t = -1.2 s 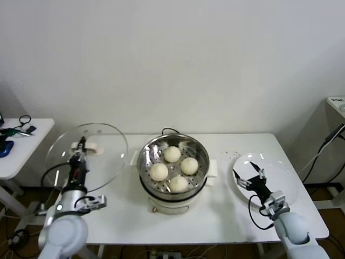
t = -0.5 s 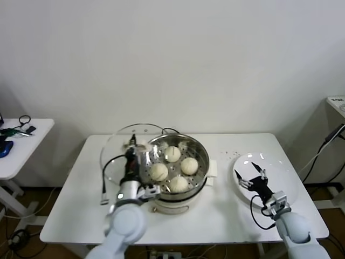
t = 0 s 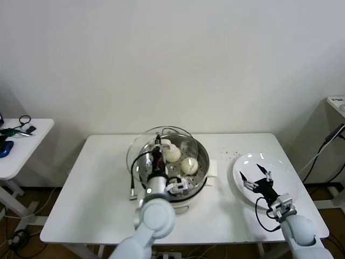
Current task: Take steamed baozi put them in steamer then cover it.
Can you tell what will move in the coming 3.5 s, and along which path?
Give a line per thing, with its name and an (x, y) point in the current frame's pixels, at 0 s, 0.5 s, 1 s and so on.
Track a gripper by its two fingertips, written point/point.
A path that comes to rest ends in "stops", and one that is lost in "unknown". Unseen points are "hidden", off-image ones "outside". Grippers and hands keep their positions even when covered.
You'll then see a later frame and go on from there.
glass lid with white handle: (162, 158) (171, 162) (173, 163) stops
robot's left gripper: (156, 134)/(157, 136) (168, 138)/(169, 140) (171, 140)/(171, 141) (172, 142)/(172, 144) (172, 144)/(172, 146) (168, 140)/(170, 152) (157, 139)/(163, 156) (119, 145)/(135, 159)

